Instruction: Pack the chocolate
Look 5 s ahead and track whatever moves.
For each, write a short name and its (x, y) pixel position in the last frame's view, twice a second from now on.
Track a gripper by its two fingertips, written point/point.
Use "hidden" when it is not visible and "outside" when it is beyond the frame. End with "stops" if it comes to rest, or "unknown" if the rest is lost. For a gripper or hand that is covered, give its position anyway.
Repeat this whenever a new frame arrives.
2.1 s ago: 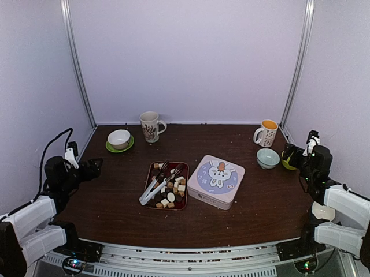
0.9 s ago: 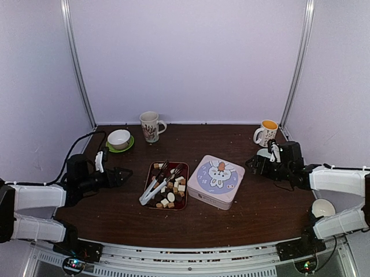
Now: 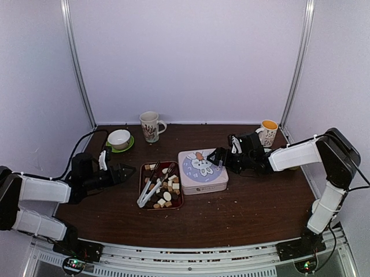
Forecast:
robot's left gripper: (125, 174)/(136, 170) (150, 161)/(162, 157) (175, 167)/(188, 161) (179, 172)/(191, 166) (179, 172)/(191, 166) (180, 171)/(191, 166) (178, 171)/(192, 166) (175, 175)/(190, 171) (180, 174)/(193, 170) (182, 175)/(195, 171) (184, 173)/(195, 170)
robot's right gripper: (207, 158)/(222, 165) (209, 163)/(224, 169) (211, 170)/(224, 176) (211, 170)/(224, 174) (211, 170)/(224, 174) (211, 171)/(224, 175) (209, 168)/(225, 170) (208, 172)/(223, 174) (208, 171)/(223, 174) (210, 170)/(223, 173) (213, 168)/(225, 170)

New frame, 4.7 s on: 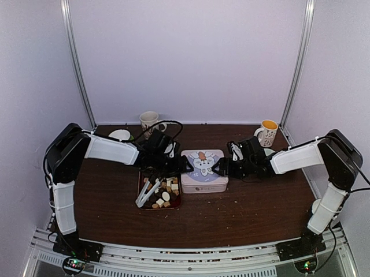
pink tin lid with rabbit picture: (204, 167) (202, 164) (195, 166) (180, 177) (163, 183) (144, 183) (132, 191) (130, 212) (128, 222) stops
pink tin box with white dividers: (204, 173) (202, 170) (195, 166) (182, 163) (164, 163) (143, 164) (127, 166) (120, 168) (116, 170) stops
robot's left gripper: (182, 174)/(194, 170) (183, 172)/(194, 168) (172, 161)/(184, 158) (160, 163)/(172, 160) (144, 159)/(154, 156) (117, 165)/(127, 162) (108, 179)/(118, 175) (108, 182)/(117, 178) (106, 177)/(118, 174) (109, 181)/(122, 180) (106, 173)/(121, 174)
robot's right gripper: (211, 169)/(224, 172) (214, 163)/(225, 166) (205, 168)/(217, 170) (192, 175)/(205, 176) (178, 178)/(187, 180) (153, 177)/(161, 179) (126, 146)/(133, 149) (118, 163)/(125, 164) (139, 161)/(149, 160) (167, 183)/(178, 180) (176, 196)/(184, 193)

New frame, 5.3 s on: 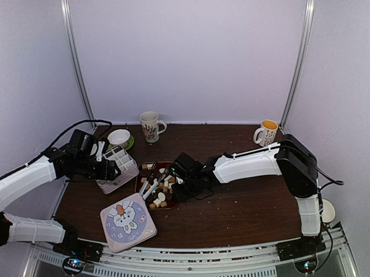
pink tin lid with rabbit picture: (128, 222) (131, 223) (149, 221) (169, 215) (180, 212) stops
pink tin box with white dividers: (116, 170) (115, 171) (114, 172) (114, 172) (114, 173) (113, 176) (115, 183) (137, 178) (145, 175) stops
red tray of chocolates: (157, 185) (161, 185) (179, 184) (199, 181) (212, 179) stops
white-handled metal tongs: (151, 184) (155, 184) (174, 183) (195, 181) (208, 179) stops
robot's left gripper: (105, 172)/(120, 173) (104, 163)/(119, 165) (110, 167)/(125, 169) (119, 173)/(131, 177) (122, 176)/(130, 180) (123, 180)/(127, 182) (137, 180)/(137, 180) (160, 172)/(163, 171) (168, 167)/(175, 163) (168, 159)/(176, 155) (157, 145)/(167, 143)
robot's right gripper: (175, 196)/(182, 194) (178, 193)/(182, 193) (198, 189)/(199, 189) (227, 185)/(228, 185) (235, 184)/(238, 184) (238, 176)/(244, 175) (237, 171)/(244, 170) (228, 182)/(236, 181) (209, 201)/(217, 203) (201, 201)/(206, 204) (200, 201)/(202, 203)

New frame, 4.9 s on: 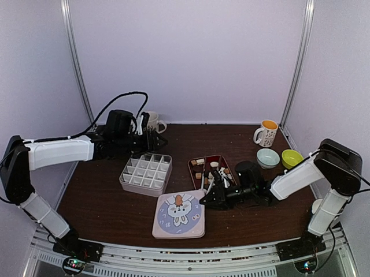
pink tin lid with rabbit picture: (180, 214) (187, 201) (196, 186) (209, 167) (208, 160) hidden (198, 185) (187, 201) stops
white-handled metal tongs: (209, 179) (209, 179) (211, 179) (217, 178) stops
robot's left gripper: (158, 146)/(168, 143) (151, 140)/(161, 140) (135, 131)/(147, 131) (108, 129)/(125, 123) (108, 131)/(124, 125) (118, 139)/(133, 133) (122, 144)/(137, 136) (129, 154)/(145, 148) (144, 176)/(157, 176) (155, 194)/(164, 195) (158, 204)/(165, 204)
robot's right gripper: (200, 202)/(202, 204) (200, 194)/(201, 194) (209, 173)/(211, 172) (213, 160)/(215, 158) (212, 154)/(215, 152) (207, 166)/(209, 163) (197, 195)/(202, 180) (194, 199)/(202, 177) (217, 159)/(231, 150) (231, 152)/(247, 147) (234, 153)/(250, 149)

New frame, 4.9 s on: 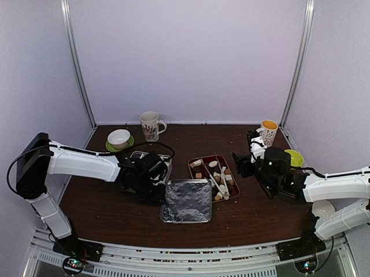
pink tin lid with rabbit picture: (187, 201) (188, 201) (189, 198) (155, 164) (114, 146) (97, 152) (110, 163) (124, 169) (132, 171) (135, 174) (137, 177)
pink tin box with white dividers: (146, 174) (146, 174) (146, 174) (146, 174) (146, 174) (147, 174) (151, 175) (166, 177) (175, 178) (179, 178) (182, 179)
red tray of chocolates: (213, 179) (213, 179) (213, 179) (213, 179) (213, 179) (213, 179) (213, 179) (216, 178) (220, 178) (223, 178) (225, 178)
white-handled metal tongs: (218, 178) (218, 178) (218, 178) (218, 178) (218, 178) (218, 178) (218, 178) (221, 178) (224, 179) (227, 179) (229, 179)
robot's left gripper: (157, 202)/(165, 203) (163, 207)/(166, 207) (163, 197)/(163, 197) (140, 164)/(140, 164) (83, 149)/(83, 149) (75, 146)/(75, 146) (92, 156)/(92, 156) (106, 163)/(106, 163) (113, 166)/(113, 166) (115, 173)/(115, 173) (115, 175)/(118, 175)

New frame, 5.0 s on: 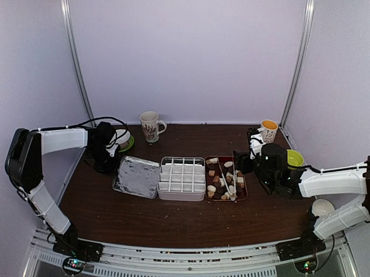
robot's left gripper: (115, 175)/(117, 175) (107, 173)/(124, 174) (101, 160)/(120, 161) (91, 140)/(112, 142) (81, 139)/(103, 143) (73, 144)/(95, 146) (75, 148)/(95, 150) (75, 150)/(95, 151) (75, 146)/(95, 148) stops
robot's right gripper: (234, 151)/(249, 148) (234, 152)/(249, 148) (233, 152)/(248, 148) (232, 153)/(248, 149) (232, 153)/(247, 149) (230, 154)/(245, 149) (228, 155)/(244, 151) (227, 155)/(243, 150) (225, 156)/(241, 151) (222, 157)/(239, 154) (223, 178)/(239, 175)

